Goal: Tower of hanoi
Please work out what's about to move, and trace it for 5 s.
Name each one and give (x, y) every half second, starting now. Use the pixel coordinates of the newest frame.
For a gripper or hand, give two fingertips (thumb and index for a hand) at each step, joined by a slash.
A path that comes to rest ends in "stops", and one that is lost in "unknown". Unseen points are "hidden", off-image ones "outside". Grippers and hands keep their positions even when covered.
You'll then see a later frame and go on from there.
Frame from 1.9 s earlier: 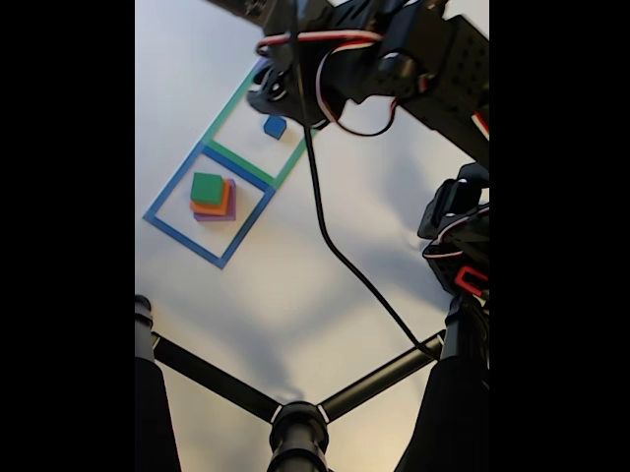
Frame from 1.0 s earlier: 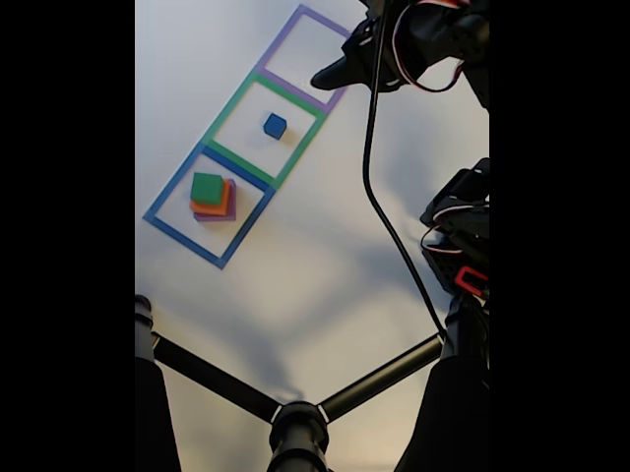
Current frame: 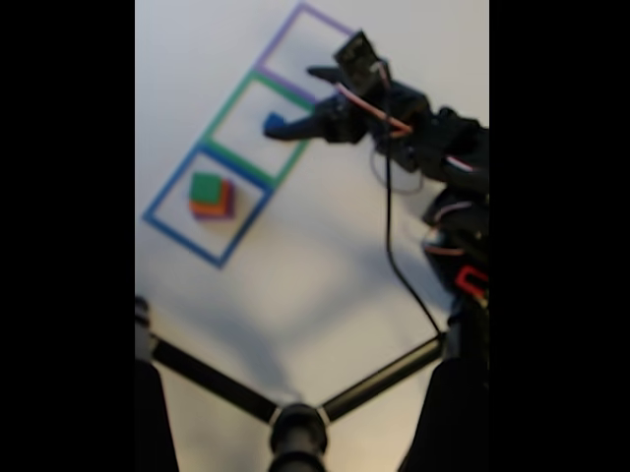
small blue cube: (275, 126) (275, 126) (275, 126) (275, 126) (275, 126) (275, 126) (275, 126) (273, 127) (259, 115) (244, 122) (234, 147)
black robot gripper: (265, 133)/(308, 71) (256, 142)/(294, 81) (255, 152)/(290, 94) (254, 163)/(286, 107) (256, 157)/(282, 111) (259, 147)/(278, 113) (261, 138)/(274, 115) (261, 135)/(272, 116) (247, 124)/(259, 104) (233, 133)/(243, 111) (223, 159)/(232, 135)

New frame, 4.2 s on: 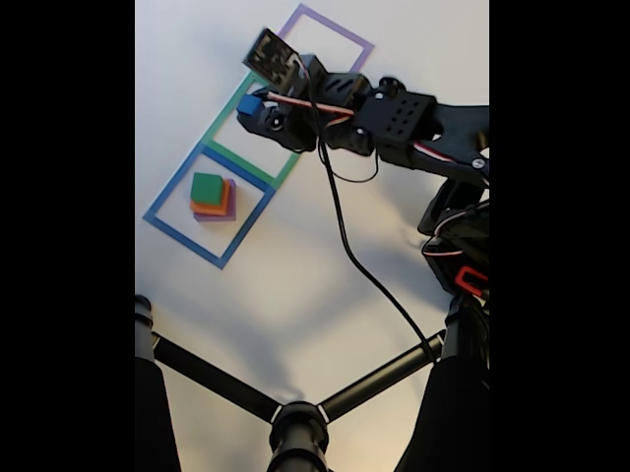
small blue cube: (250, 107) (240, 132) (230, 157) (217, 178) (199, 182) (201, 177) (205, 172) (206, 174) (208, 175) stops
black robot gripper: (238, 117)/(250, 96) (229, 143)/(239, 120) (219, 169)/(228, 144) (207, 191)/(214, 164) (188, 194)/(194, 168) (190, 189)/(196, 163) (194, 184)/(201, 159) (193, 190)/(202, 161) (194, 201)/(204, 162) (195, 211)/(206, 163) (182, 221)/(191, 159)

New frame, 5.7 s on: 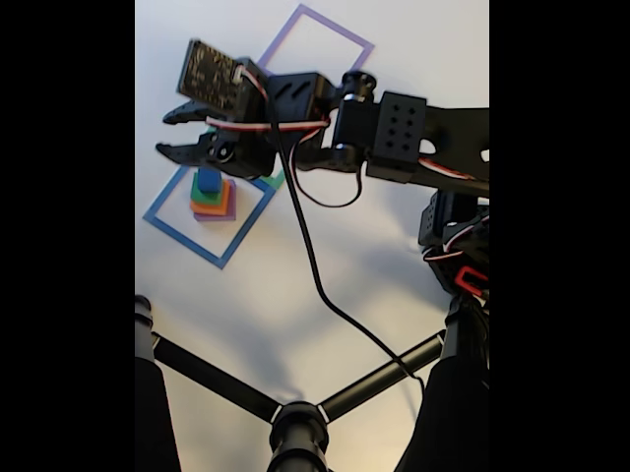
black robot gripper: (156, 147)/(163, 120) (273, 88)/(280, 71) (294, 88)/(302, 72) (326, 88)/(335, 78) (325, 111)/(331, 109) (321, 121)/(326, 123) (317, 130)/(322, 133) (322, 143)/(327, 149) (331, 155)/(338, 164) stops

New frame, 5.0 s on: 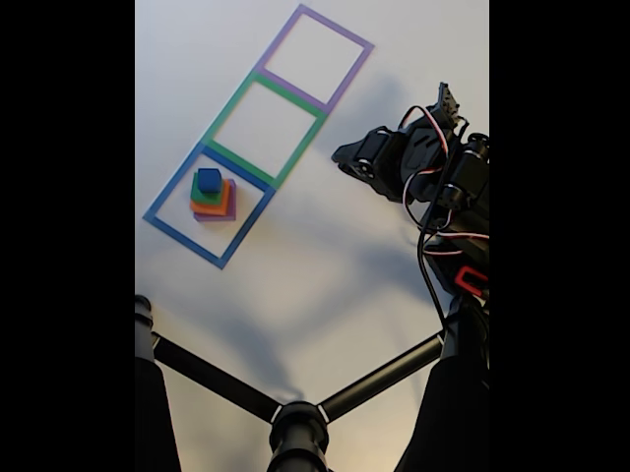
human hand with bracelet: outside outside outside outside outside outside outside outside (275, 134)/(211, 123) (238, 171)/(191, 174) (232, 176)/(176, 185)

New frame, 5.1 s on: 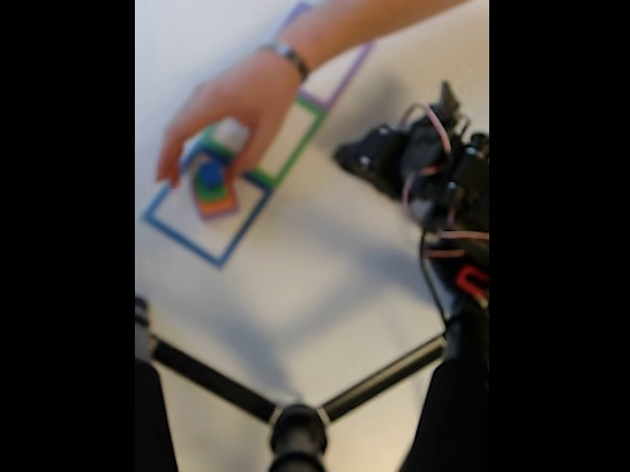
small blue cube: (212, 176) (213, 178) (211, 182) (209, 180) (207, 177) (251, 74) (313, 23) (321, 28) (322, 34) stops
green block: (211, 186) (213, 188) (213, 189) (210, 187) (208, 184) (251, 85) (309, 35) (318, 39) (320, 45) stops
orange block: (214, 194) (215, 195) (215, 195) (213, 193) (211, 191) (252, 95) (308, 45) (317, 50) (318, 56) stops
large purple block: (217, 198) (217, 198) (217, 198) (215, 197) (213, 196) (252, 103) (306, 54) (316, 58) (317, 64) stops
human hand with bracelet: (232, 176)/(173, 185) (235, 178)/(172, 185) (223, 176)/(196, 184) (230, 183)/(192, 188) (236, 189)/(188, 192) (277, 103)/(228, 94) (329, 60)/(287, 39) (337, 67)/(299, 40) (340, 74)/(300, 44) outside outside

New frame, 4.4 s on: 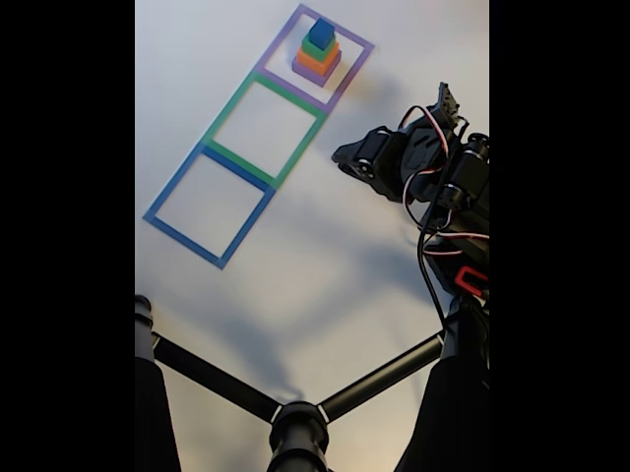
black robot gripper: (332, 157)/(338, 164) (332, 157)/(338, 164) (332, 157)/(338, 164) (332, 157)/(338, 164) (332, 157)/(338, 164) (332, 157)/(338, 164) (332, 157)/(338, 164) (332, 157)/(338, 164) (329, 155)/(335, 162) (312, 116)/(317, 121) (332, 44)/(338, 55)

